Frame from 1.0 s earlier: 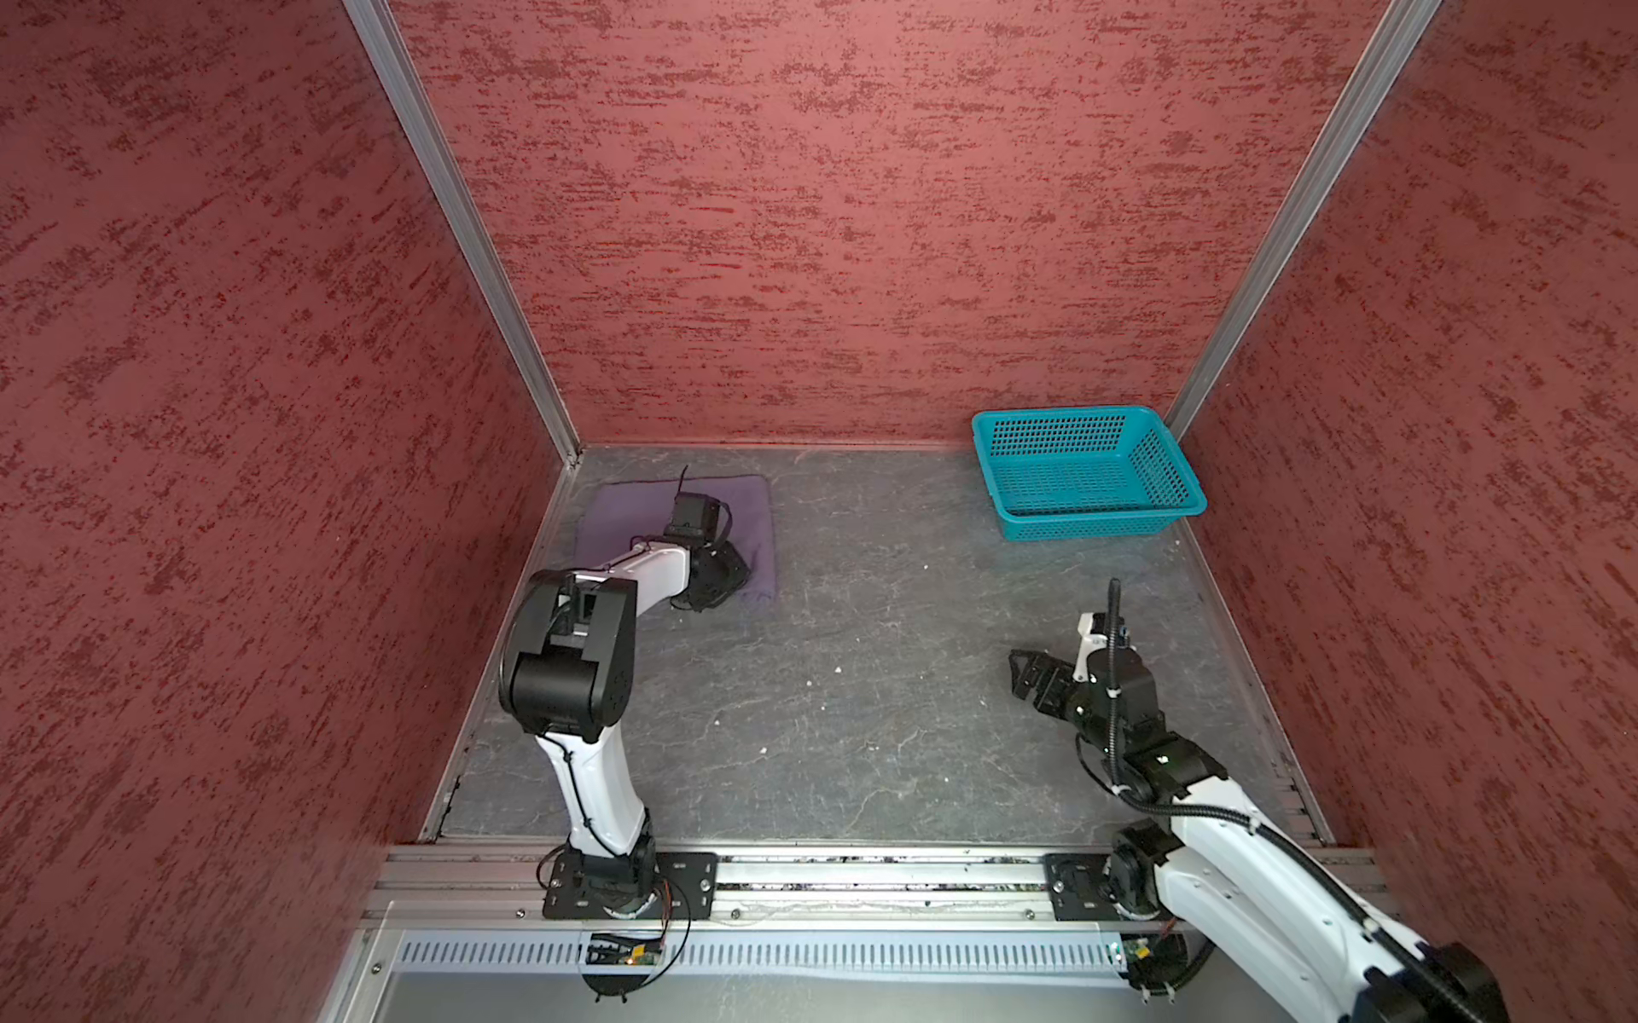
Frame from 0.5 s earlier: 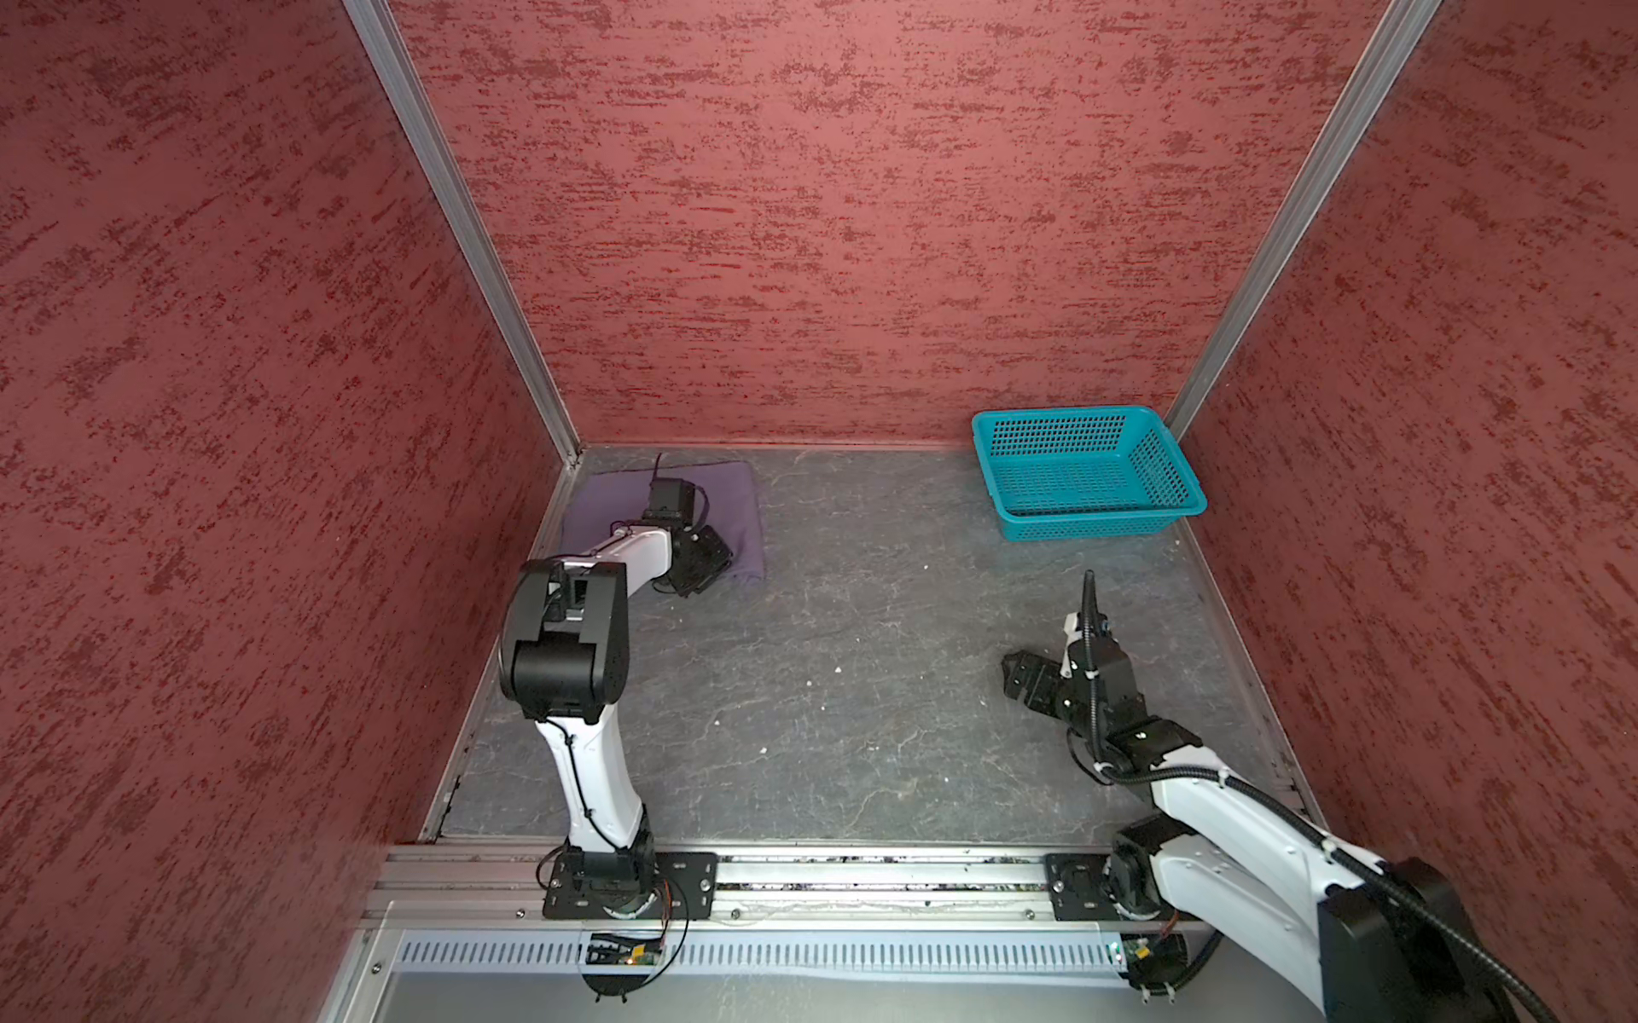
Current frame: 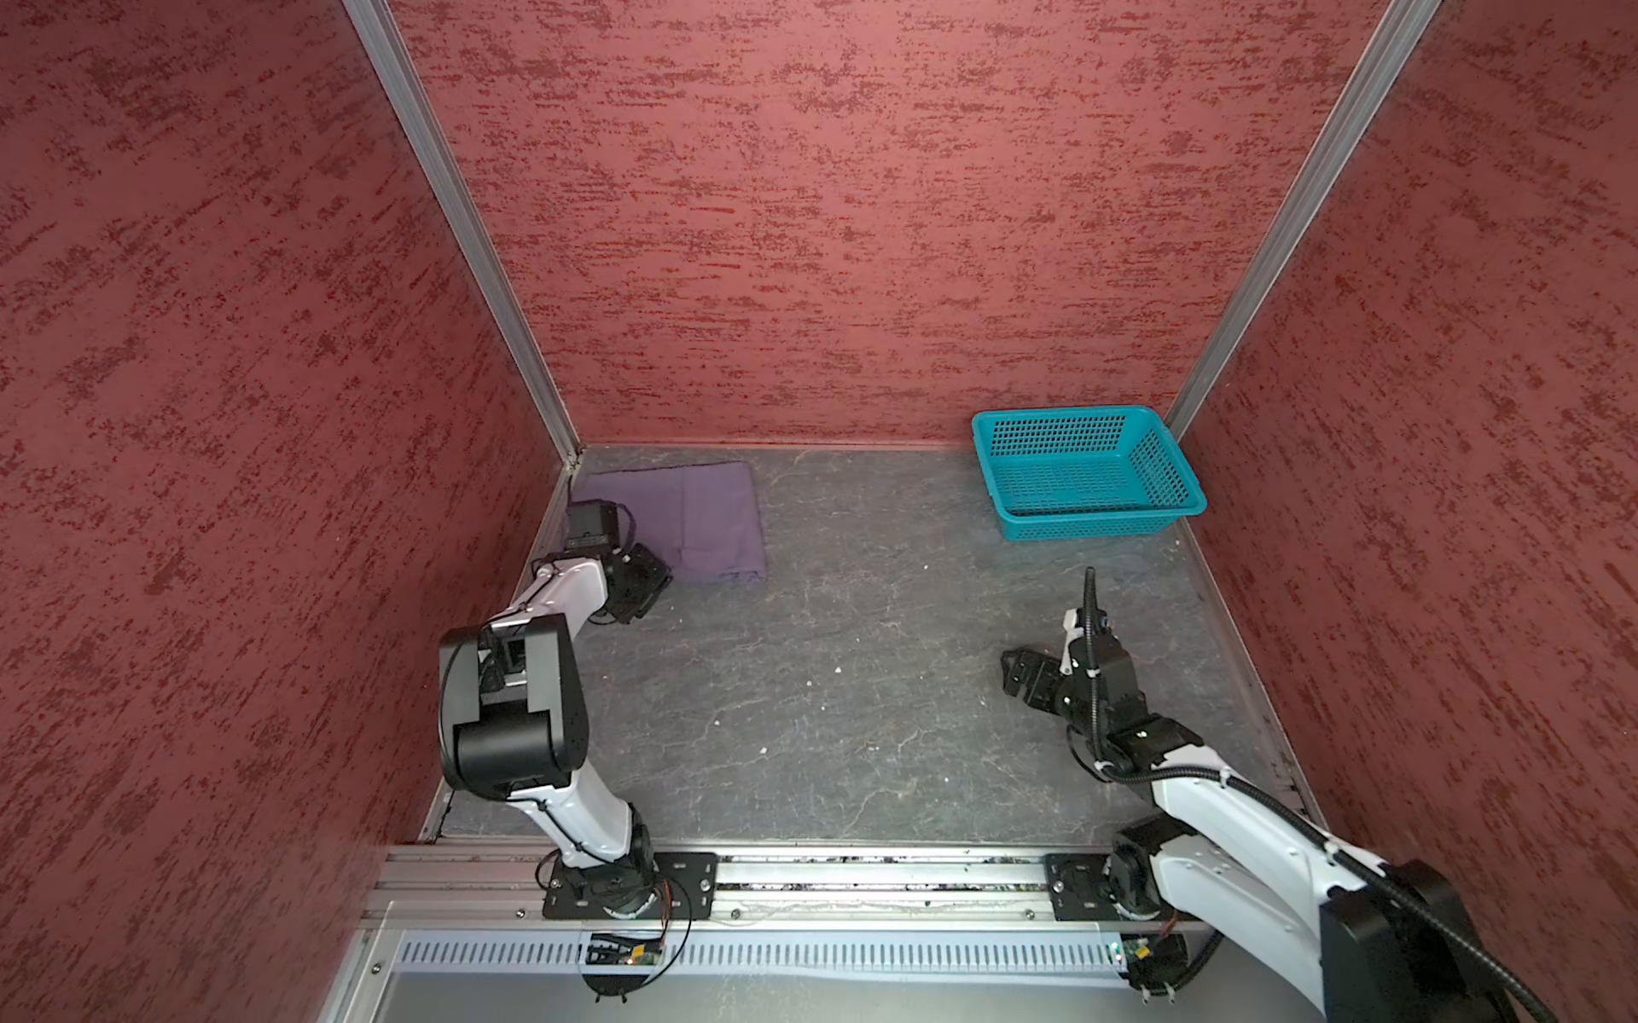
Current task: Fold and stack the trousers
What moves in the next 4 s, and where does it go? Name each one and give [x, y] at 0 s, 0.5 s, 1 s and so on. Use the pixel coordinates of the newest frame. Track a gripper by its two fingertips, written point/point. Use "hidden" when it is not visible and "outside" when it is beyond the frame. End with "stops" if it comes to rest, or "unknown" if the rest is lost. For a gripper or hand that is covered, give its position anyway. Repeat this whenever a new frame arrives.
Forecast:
robot's left gripper: [658, 594]/[670, 579] [635, 592]/[646, 576] [625, 580]/[635, 564] [583, 536]/[598, 515] [567, 552]/[621, 507] [565, 617]/[618, 575] [617, 608]/[676, 582] [635, 618]/[699, 611] [626, 584]/[686, 575]
robot's right gripper: [1005, 656]/[1058, 673] [1004, 660]/[1058, 678] [1001, 660]/[1055, 677] [1001, 644]/[1055, 661] [1048, 584]/[1107, 602] [1094, 578]/[1164, 596] [1091, 597]/[1163, 616] [1078, 620]/[1147, 638] [1077, 586]/[1143, 604]

